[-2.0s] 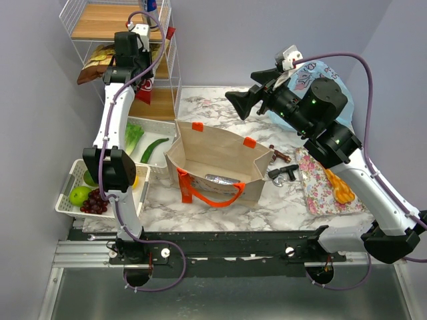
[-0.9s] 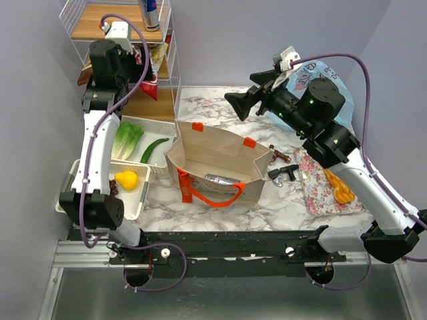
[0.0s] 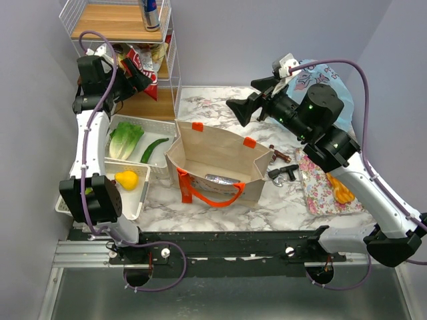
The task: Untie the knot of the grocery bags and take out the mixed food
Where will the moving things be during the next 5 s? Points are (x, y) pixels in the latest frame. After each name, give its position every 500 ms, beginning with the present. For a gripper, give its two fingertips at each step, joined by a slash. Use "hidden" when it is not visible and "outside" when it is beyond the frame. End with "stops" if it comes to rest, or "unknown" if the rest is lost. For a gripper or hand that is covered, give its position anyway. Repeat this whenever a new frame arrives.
beige tote bag with orange handles: (218, 165) (218, 165) (218, 165) (218, 165) (218, 165) (218, 178) (217, 186) (216, 186) (214, 186) (214, 186) (216, 180)
robot's left gripper: (132, 90)/(150, 80) (137, 86)/(137, 85) (138, 74)/(138, 74) (131, 96)/(131, 76) (129, 113)/(148, 112) (185, 149)/(193, 177) (197, 190)/(192, 212) (228, 170)/(226, 187) (222, 175)/(219, 192) (223, 175)/(222, 183) (218, 176)/(219, 184)
robot's right gripper: (227, 101)/(250, 82) (227, 101)/(250, 83) (222, 104)/(244, 86) (221, 110)/(242, 92) (225, 144)/(241, 125) (230, 141)/(230, 140) (232, 150)/(233, 149) (230, 147)/(230, 146) (231, 148)/(231, 148) (233, 148)/(234, 147) (227, 147)/(233, 137)

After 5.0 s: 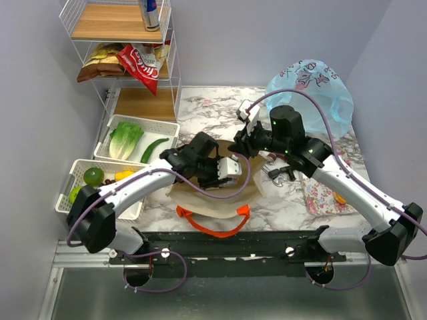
beige tote bag with orange handles: (216, 181) (217, 160) (217, 157) stops
blue and silver drink can: (221, 181) (214, 149) (216, 129) (218, 122) (221, 118) (221, 116) (220, 119) (219, 123) (219, 123) (203, 109) (128, 23)
robot's left gripper: (218, 178)/(219, 186) (210, 149)/(213, 157) (213, 123)/(217, 131) (214, 120)/(219, 128) (216, 115)/(221, 123) (216, 112)/(221, 121) (214, 106)/(223, 123) (214, 114)/(223, 130) (215, 118)/(223, 131) (204, 112)/(210, 118) (123, 20)/(135, 23)
robot's right gripper: (228, 148)/(233, 139) (221, 118)/(236, 102) (218, 127)/(228, 109) (219, 111)/(234, 98) (220, 111)/(237, 98) (221, 107)/(227, 100) (217, 114)/(224, 106) (217, 117)/(224, 109) (217, 116)/(224, 108) (217, 99)/(235, 84) (227, 86)/(249, 73)

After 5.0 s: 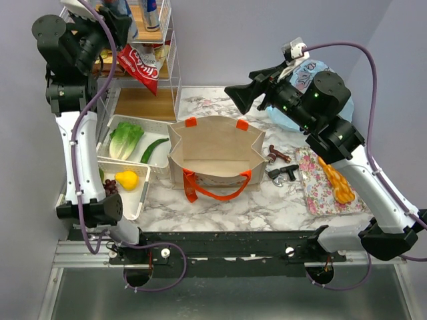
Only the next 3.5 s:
robot's left gripper: (117, 14)/(129, 17) (112, 8)/(123, 10) (115, 10)/(126, 12) (116, 8)/(128, 11) (106, 1)/(133, 8) (95, 5)/(127, 11) (117, 34)/(150, 50) (158, 104)/(180, 116)
robot's right gripper: (227, 87)/(249, 73) (225, 91)/(248, 77) (227, 91)/(250, 76) (224, 92)/(247, 77) (223, 92)/(245, 78) (226, 91)/(249, 77) (248, 92)/(273, 83) (268, 116)/(292, 112)

